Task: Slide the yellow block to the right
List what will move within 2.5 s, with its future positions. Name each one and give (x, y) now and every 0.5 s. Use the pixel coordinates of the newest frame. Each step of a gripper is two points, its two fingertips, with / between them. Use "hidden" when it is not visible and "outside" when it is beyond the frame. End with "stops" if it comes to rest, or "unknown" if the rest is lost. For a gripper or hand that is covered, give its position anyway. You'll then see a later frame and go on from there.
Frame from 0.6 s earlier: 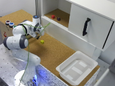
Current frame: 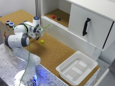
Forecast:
gripper: (38, 36)/(36, 34) (38, 37)/(38, 37) (40, 39)/(40, 39) (41, 40)/(41, 40) (41, 39)/(41, 39) (43, 40)/(43, 40)

